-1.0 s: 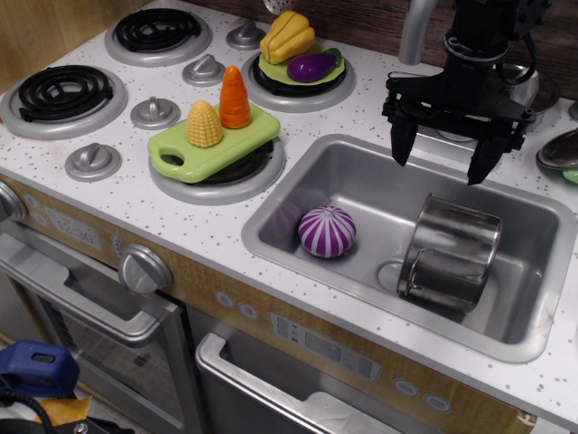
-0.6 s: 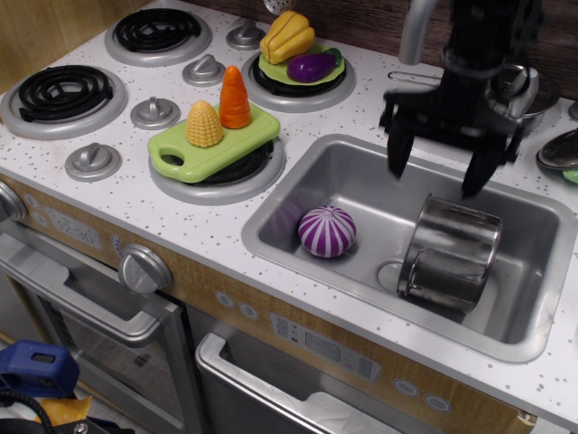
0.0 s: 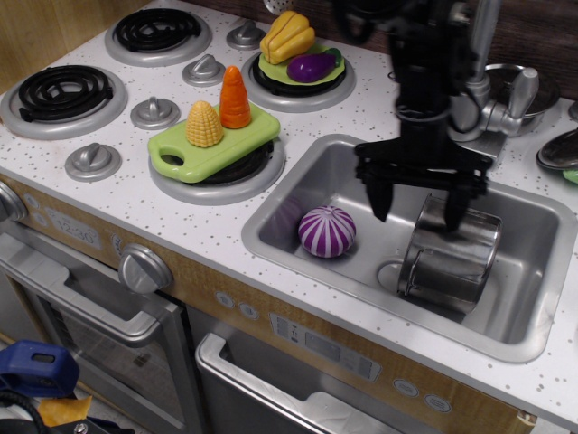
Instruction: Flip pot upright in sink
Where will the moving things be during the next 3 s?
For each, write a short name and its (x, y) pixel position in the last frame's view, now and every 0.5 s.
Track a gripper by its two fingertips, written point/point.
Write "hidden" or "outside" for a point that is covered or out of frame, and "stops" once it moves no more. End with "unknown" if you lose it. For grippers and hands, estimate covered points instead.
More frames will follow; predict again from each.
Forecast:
stainless steel pot: (451, 254) (451, 254) (451, 254) (464, 254) (474, 253) (452, 257) (438, 247)
black robot gripper: (381, 221)/(452, 230) (387, 229)/(452, 222) (412, 240)/(475, 216) (437, 225)/(488, 204) (461, 214)/(477, 208) (481, 222)/(496, 219) (481, 222)/(496, 222)

